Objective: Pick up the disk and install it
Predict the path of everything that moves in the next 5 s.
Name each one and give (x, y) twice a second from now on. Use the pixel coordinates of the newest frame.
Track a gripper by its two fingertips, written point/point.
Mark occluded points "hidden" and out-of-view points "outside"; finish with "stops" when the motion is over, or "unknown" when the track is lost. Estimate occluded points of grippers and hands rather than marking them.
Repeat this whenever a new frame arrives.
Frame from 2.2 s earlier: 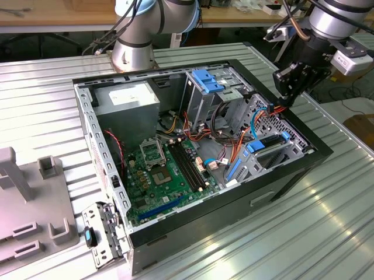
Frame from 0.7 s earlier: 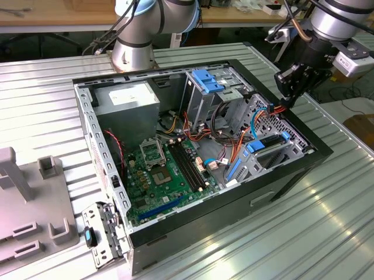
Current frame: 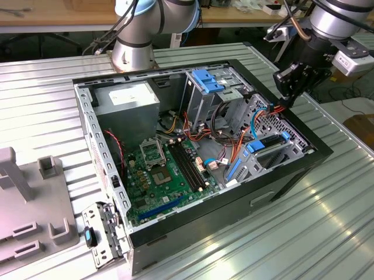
power cable with black connector: (275, 111) (272, 112) (269, 112) (266, 113) (264, 114) stops
blue SATA data cable: (256, 118) (254, 119) (252, 120) (250, 121) (248, 122) stops
gripper: (285, 103)/(287, 103) (282, 104)/(284, 104) (279, 105)/(281, 104) (276, 106)/(278, 105) (273, 106)/(276, 106) stops

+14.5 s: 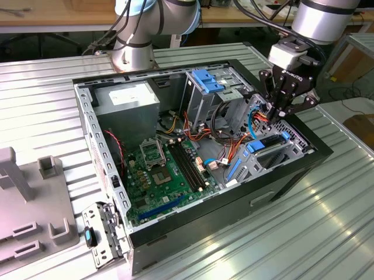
gripper: (274, 118)/(276, 120) (275, 120)/(277, 121) (274, 120)/(277, 121) (274, 119)/(276, 121) (274, 119)/(276, 121) (274, 120)/(277, 121) (276, 122)/(279, 123) (277, 123)/(280, 125) (277, 124)/(279, 126) (277, 124)/(279, 126) (279, 127)/(281, 129)

